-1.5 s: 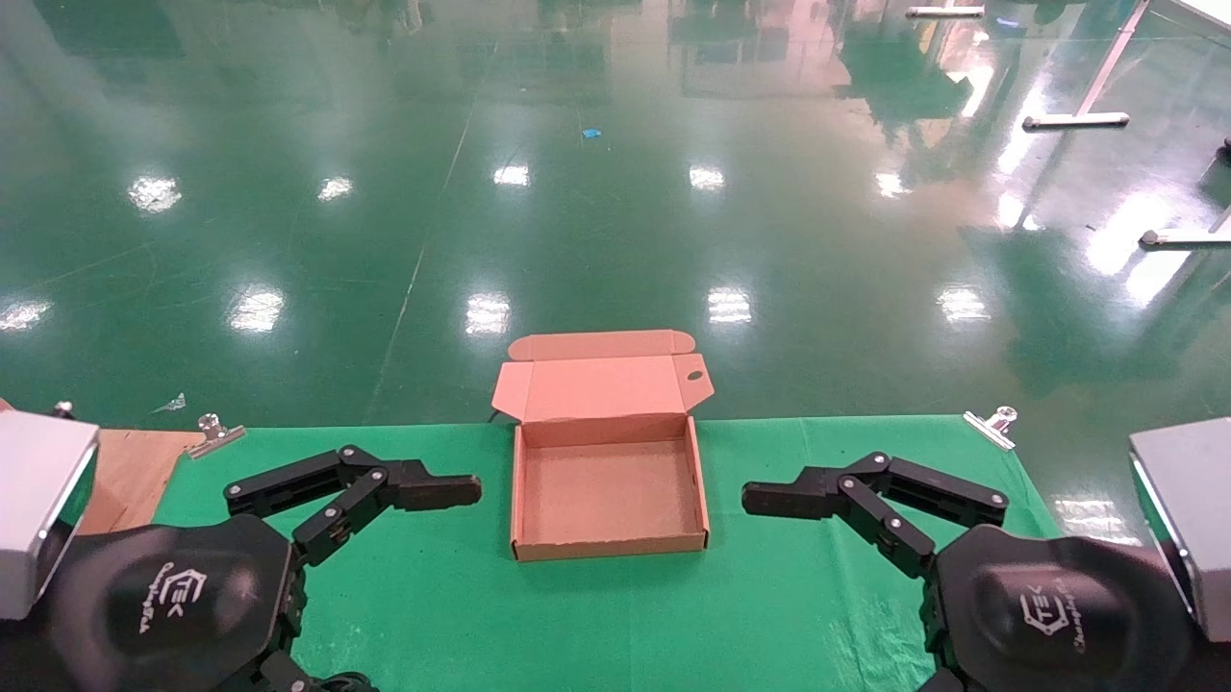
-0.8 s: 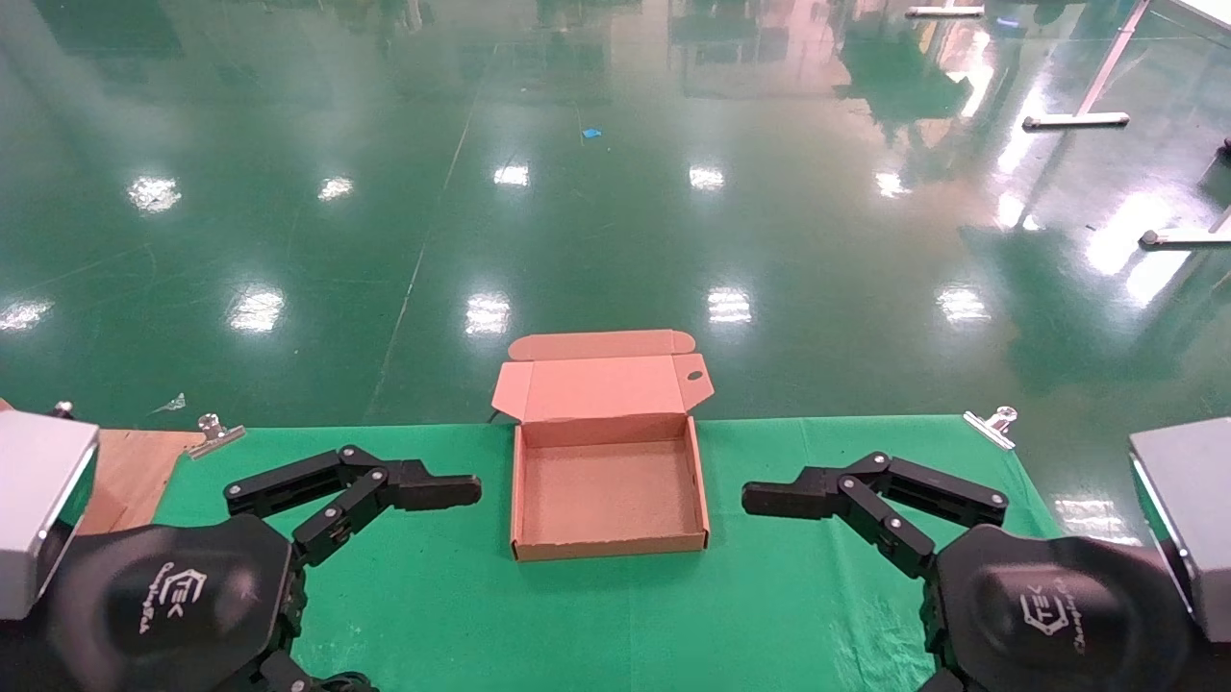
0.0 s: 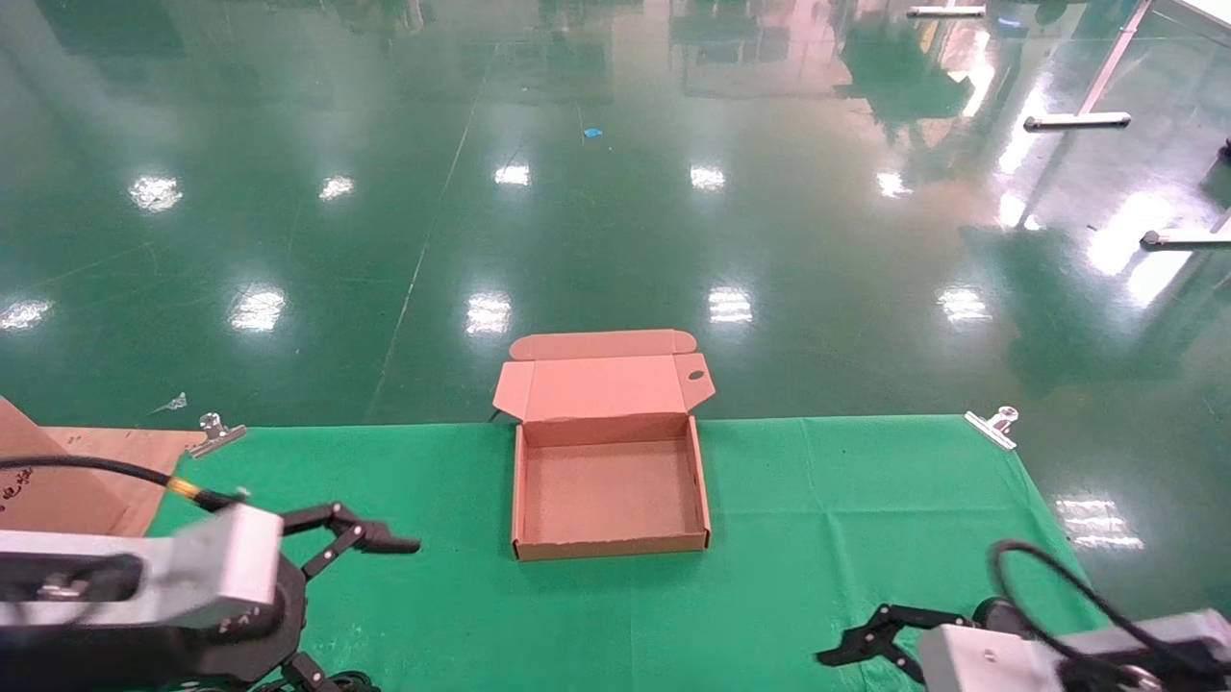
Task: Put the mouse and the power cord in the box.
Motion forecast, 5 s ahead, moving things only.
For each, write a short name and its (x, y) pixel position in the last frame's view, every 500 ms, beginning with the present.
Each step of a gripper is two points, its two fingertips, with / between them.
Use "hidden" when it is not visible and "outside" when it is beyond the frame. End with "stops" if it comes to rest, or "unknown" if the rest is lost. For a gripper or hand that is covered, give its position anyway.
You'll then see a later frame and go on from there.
black bundled power cord: (323, 690) (323, 690) (323, 690) (323, 690) (323, 690) (322, 690) (318, 690) (328, 662) (402, 534) (475, 406) (537, 334)
robot's left gripper: (411, 684)/(418, 565) (298, 684)/(319, 593) outside/(284, 644) outside/(285, 655) outside/(285, 656) outside/(277, 657) outside/(274, 673) outside/(274, 681) (300, 610)/(306, 592) (399, 443)/(405, 425) (486, 354)/(492, 336)
robot's right gripper: outside outside/(881, 674) outside/(876, 672) outside/(876, 683) outside/(872, 680) outside/(875, 682) outside outside (857, 612)/(853, 603) (770, 450)/(768, 442) (679, 354)/(676, 346)

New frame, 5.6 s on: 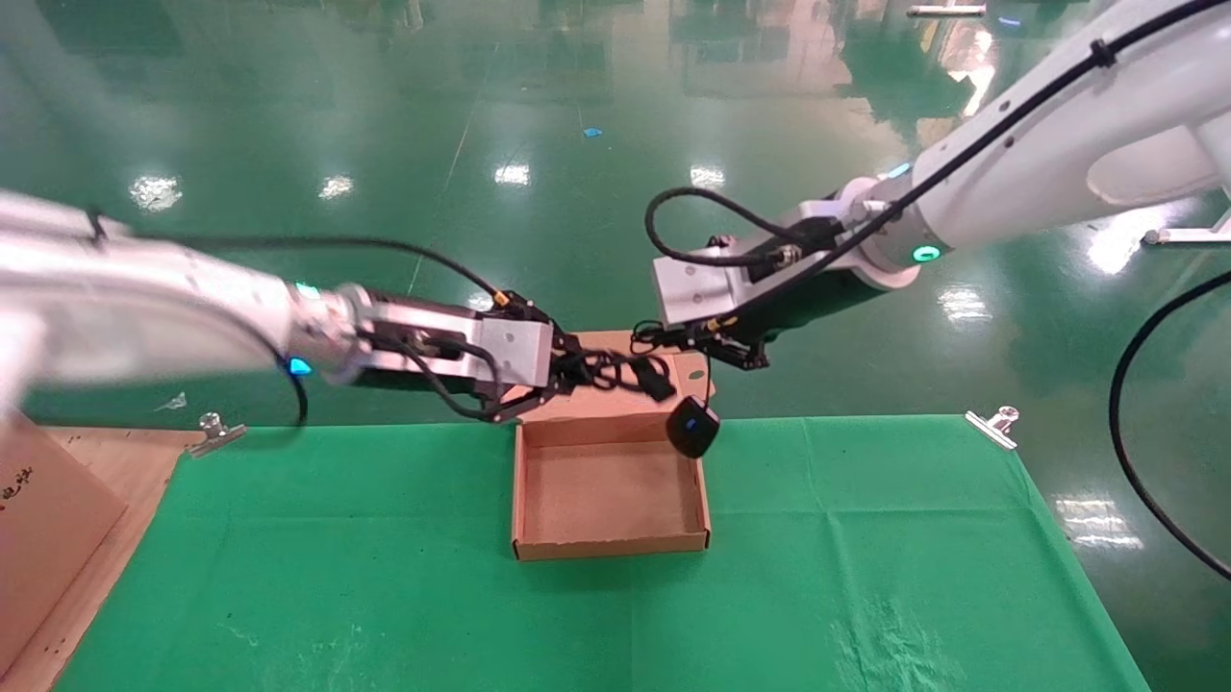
black bundled power cord: (602, 371) (592, 388) (618, 438) (631, 482) (641, 503) (642, 502) (642, 502) (643, 509) (629, 523) stops
black wired mouse: (690, 423) (716, 479) (717, 459) (686, 440) (660, 436) (651, 449) (642, 461) stops
robot's left gripper: (576, 350)/(578, 333) (579, 392)/(578, 378) (602, 452)/(602, 437) (593, 464)/(595, 436) (526, 442)/(523, 386) (459, 447)/(450, 372) (456, 449)/(445, 372) (464, 453)/(451, 374) (494, 468)/(473, 381) (509, 495)/(484, 395) (499, 556)/(480, 432)
robot's right gripper: (675, 366)/(673, 358) (687, 397)/(685, 389) (686, 394)/(685, 387) (660, 369)/(659, 362) (610, 350)/(609, 343) (600, 384)/(598, 378) (604, 423)/(602, 416) (607, 432)/(602, 409) (588, 504)/(589, 448) (579, 556)/(596, 470) (617, 586)/(641, 480)

